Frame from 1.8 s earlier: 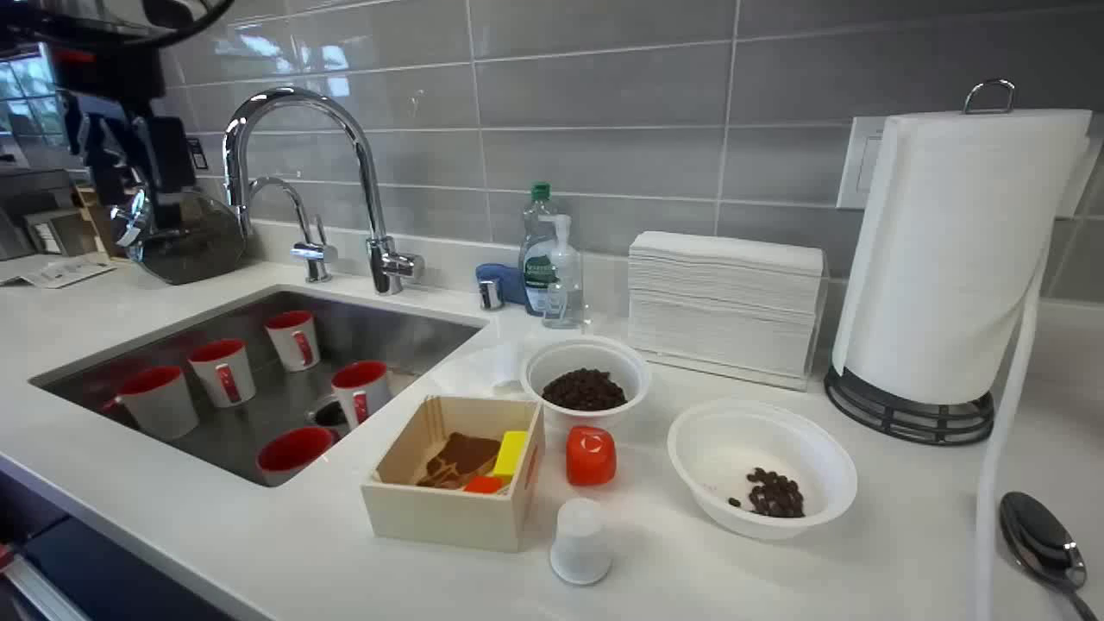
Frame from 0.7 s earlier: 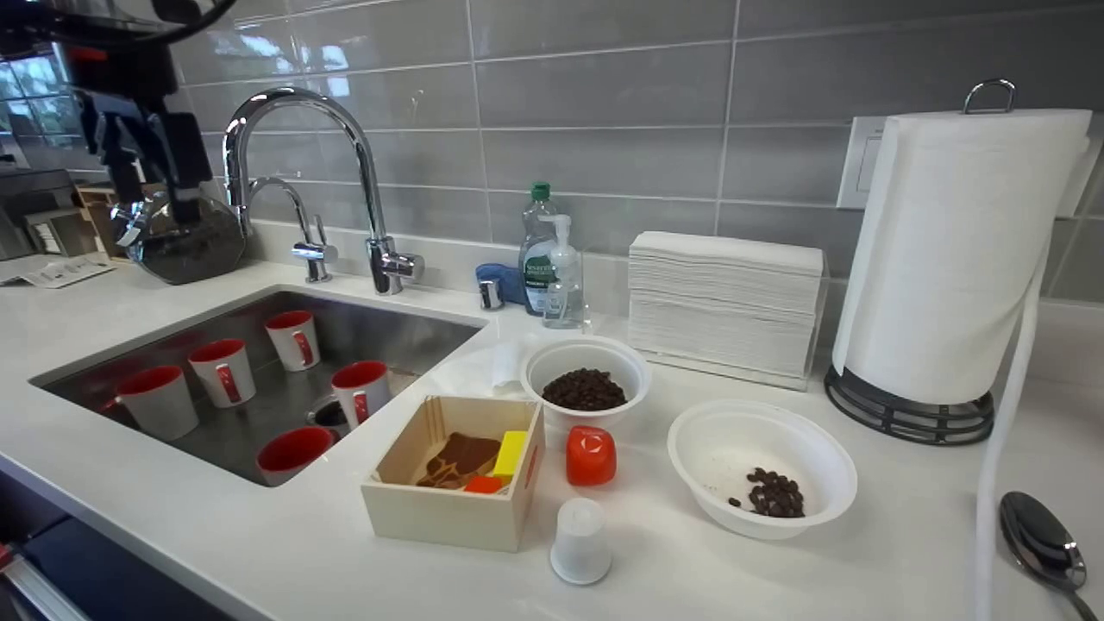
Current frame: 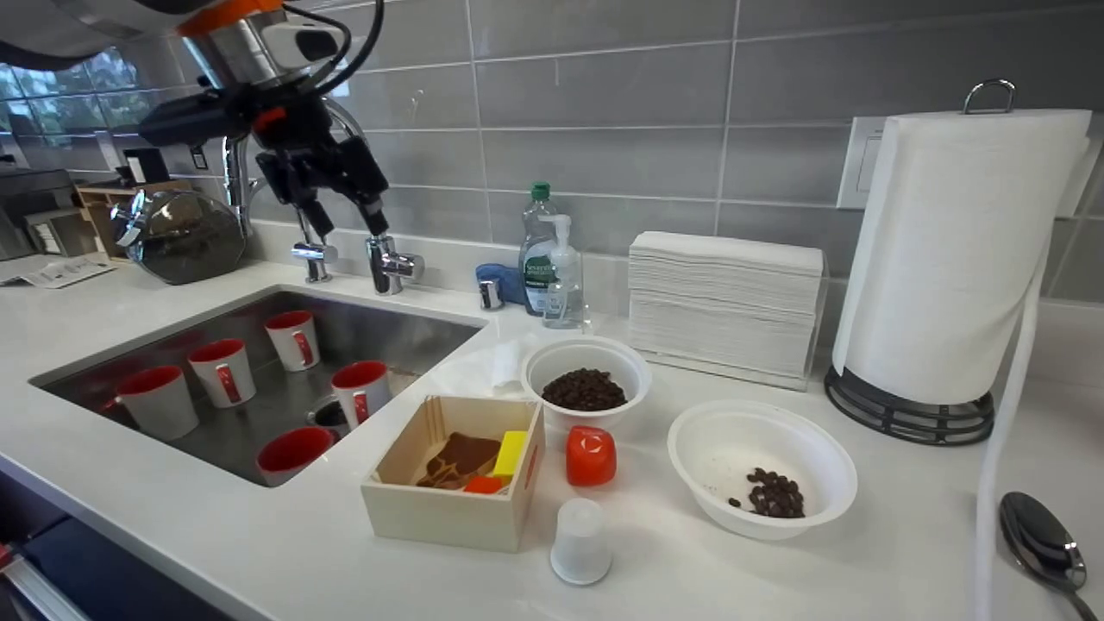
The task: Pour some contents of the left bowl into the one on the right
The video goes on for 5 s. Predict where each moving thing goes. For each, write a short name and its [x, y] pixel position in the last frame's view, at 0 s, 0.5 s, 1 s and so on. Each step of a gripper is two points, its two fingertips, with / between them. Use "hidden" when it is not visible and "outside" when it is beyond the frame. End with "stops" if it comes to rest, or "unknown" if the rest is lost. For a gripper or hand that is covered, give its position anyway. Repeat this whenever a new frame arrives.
white plastic bowl: [585, 385] [585, 385] [585, 385] [585, 385] [585, 385] [585, 385] [589, 385] [593, 384] [597, 376] [602, 354] [615, 327]
pile of coffee beans: [583, 392] [583, 392] [583, 392] [583, 392] [583, 392] [583, 392] [588, 391] [595, 394] [599, 391] [599, 368] [610, 342]
gripper: [383, 232]/[332, 234] [459, 263]/[413, 270] [503, 302]/[456, 308] [538, 328]/[487, 335] [564, 347]/[513, 353] [564, 368]/[516, 369] [571, 376]/[530, 376] [557, 374]/[548, 374] [555, 365]/[555, 365] [568, 328]/[568, 328] [578, 304]/[578, 304]

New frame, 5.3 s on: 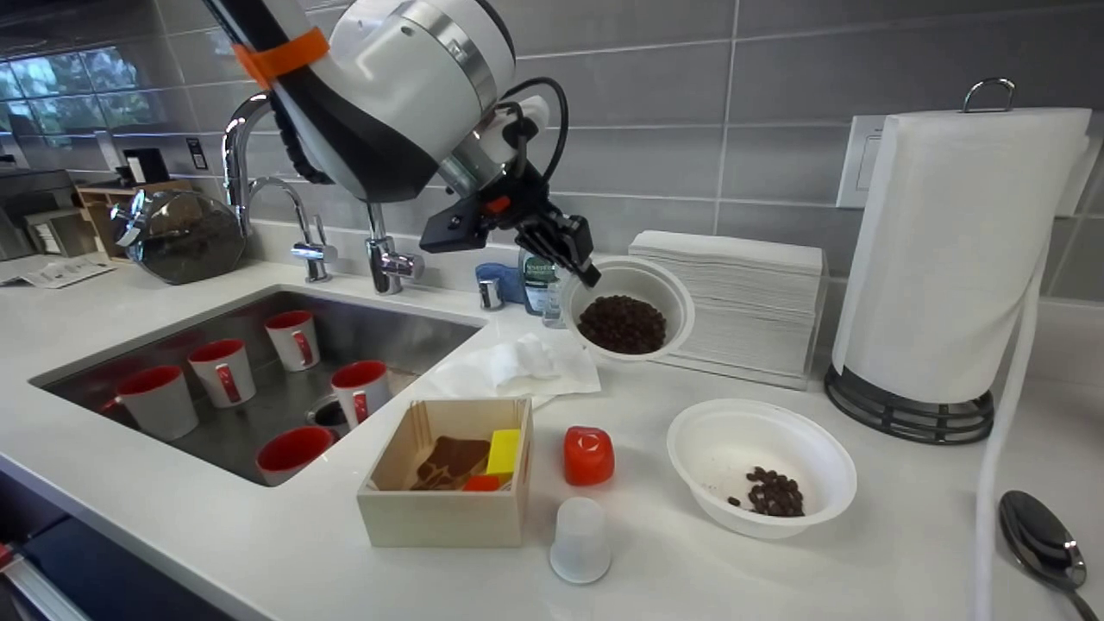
white plastic bowl: [626, 309] [674, 298] [722, 288] [747, 300] [770, 316] [784, 316] [794, 300] [806, 283] [804, 262] [802, 240] [800, 229]
pile of coffee beans: [621, 324] [668, 316] [715, 308] [742, 321] [765, 337] [781, 338] [790, 327] [802, 317] [800, 301] [798, 284] [797, 275]
gripper: [593, 281]/[593, 281] [640, 251]/[640, 251] [678, 241]/[678, 241] [717, 253]/[717, 253] [730, 267]/[730, 267] [735, 266]/[735, 266] [736, 256]/[736, 256] [747, 220]/[747, 220] [728, 192]/[728, 192] [741, 193]/[741, 193] [730, 183]/[730, 183]

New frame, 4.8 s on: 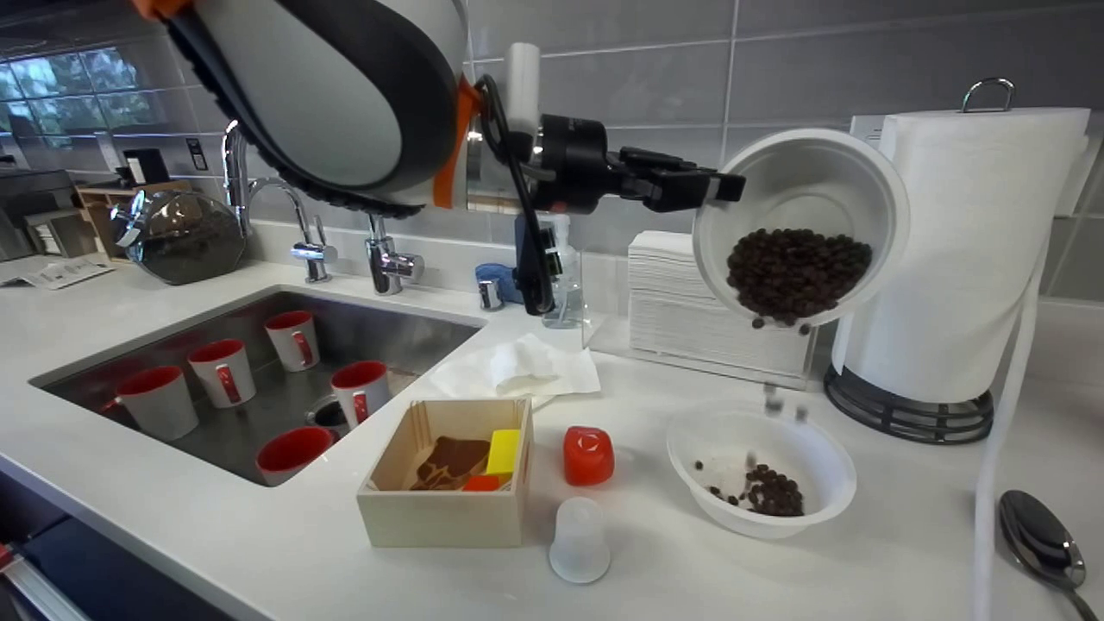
white plastic bowl: [800, 228] [799, 231] [796, 228] [793, 213] [800, 195] [805, 170] [797, 157] [795, 201] [788, 246] [747, 290] [710, 325]
pile of coffee beans: [797, 274] [797, 276] [795, 273] [793, 260] [799, 247] [801, 229] [787, 217] [781, 256] [770, 295] [723, 332] [680, 360]
gripper: [735, 184]/[735, 184] [730, 188]/[730, 188] [730, 189]/[730, 189] [723, 179]/[723, 179] [730, 163]/[730, 163] [732, 145]/[732, 145] [727, 130]/[727, 130] [732, 145]/[732, 145] [729, 204]/[729, 204] [703, 242]/[703, 242] [688, 277]/[688, 277]

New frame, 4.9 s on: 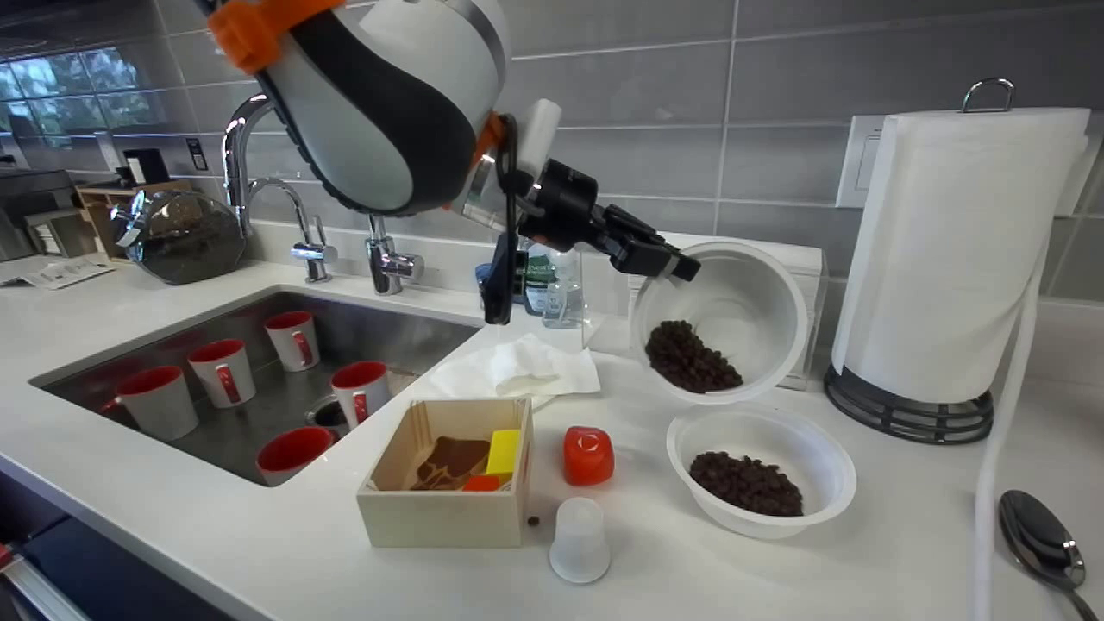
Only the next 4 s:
white plastic bowl: [718, 323] [690, 332] [648, 333] [609, 341] [594, 344] [591, 341] [596, 352] [623, 398] [651, 444]
white plastic bowl: [761, 467] [761, 467] [761, 467] [761, 467] [761, 467] [761, 467] [770, 470] [803, 477] [837, 485]
red toy tomato: [588, 455] [588, 455] [588, 455] [588, 455] [588, 455] [588, 455] [588, 462] [587, 487] [587, 513]
small white cup: [580, 542] [580, 542] [580, 542] [580, 542] [580, 542] [580, 542] [578, 546] [571, 560] [565, 575]
pile of coffee beans: [688, 359] [659, 363] [620, 359] [585, 364] [573, 366] [570, 365] [575, 377] [602, 424] [629, 471]
gripper: [692, 267]/[692, 267] [678, 287]/[678, 287] [646, 283]/[646, 283] [621, 298]/[621, 298] [597, 306]/[597, 306] [603, 300]/[603, 300] [612, 299]/[612, 299] [620, 295]/[620, 295] [651, 404]/[651, 404]

